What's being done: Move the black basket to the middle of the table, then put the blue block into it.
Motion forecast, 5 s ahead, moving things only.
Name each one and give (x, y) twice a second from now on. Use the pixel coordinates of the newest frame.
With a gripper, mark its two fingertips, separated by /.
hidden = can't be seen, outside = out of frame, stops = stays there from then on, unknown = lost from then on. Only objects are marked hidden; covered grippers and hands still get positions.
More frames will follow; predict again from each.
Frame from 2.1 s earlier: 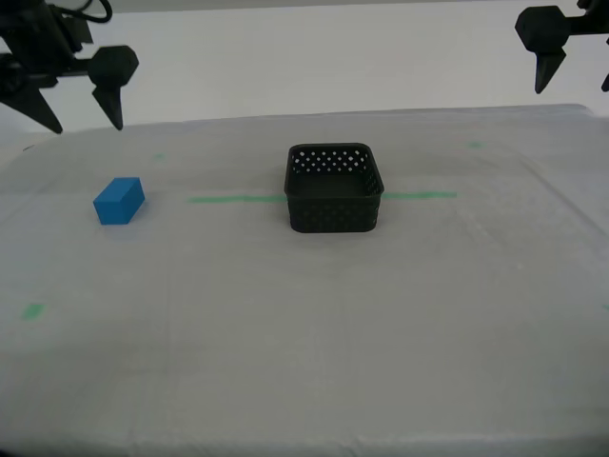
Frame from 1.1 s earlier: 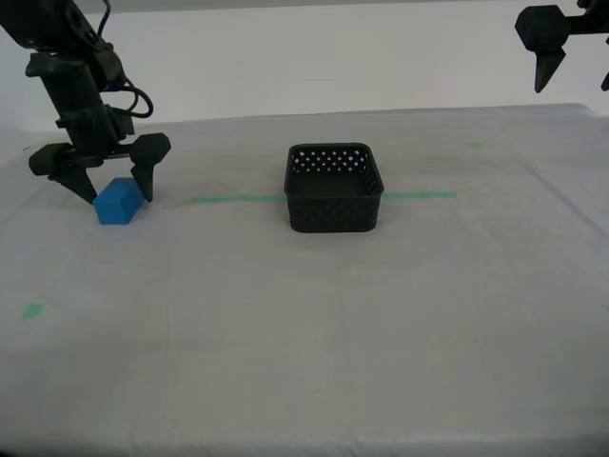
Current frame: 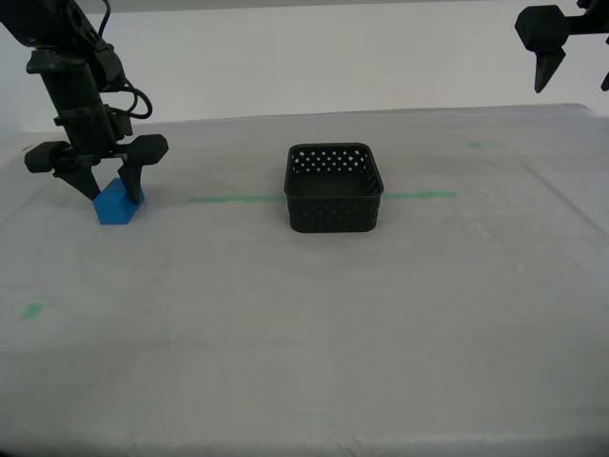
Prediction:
blue block: (119, 201) (117, 200) (115, 199) (102, 158) (123, 124) (173, 105) (226, 93) (292, 108) (322, 126) (334, 139) (332, 154)
left gripper: (101, 203)/(136, 203) (100, 201)/(133, 202) (99, 200)/(130, 202) (84, 157)/(119, 160) (105, 122)/(141, 126) (156, 104)/(190, 107) (209, 92)/(243, 95) (277, 107)/(309, 110) (308, 128)/(339, 130) (320, 142)/(351, 141) (316, 153)/(348, 151)

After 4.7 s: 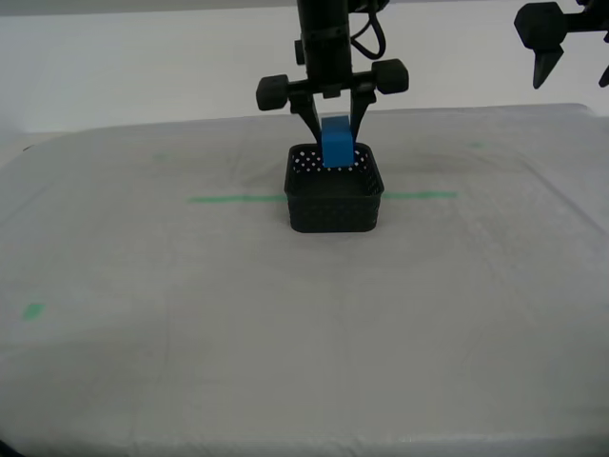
blue block: (337, 142) (329, 160) (344, 185) stops
left gripper: (322, 145)/(353, 143) (313, 157)/(346, 156) (308, 159)/(364, 155) (308, 157)/(366, 154) (295, 135)/(354, 134) (268, 102)/(328, 103) (215, 79)/(277, 78) (132, 82)/(201, 77) (59, 69)/(135, 69) (55, 53)/(129, 59) (57, 56)/(129, 62)

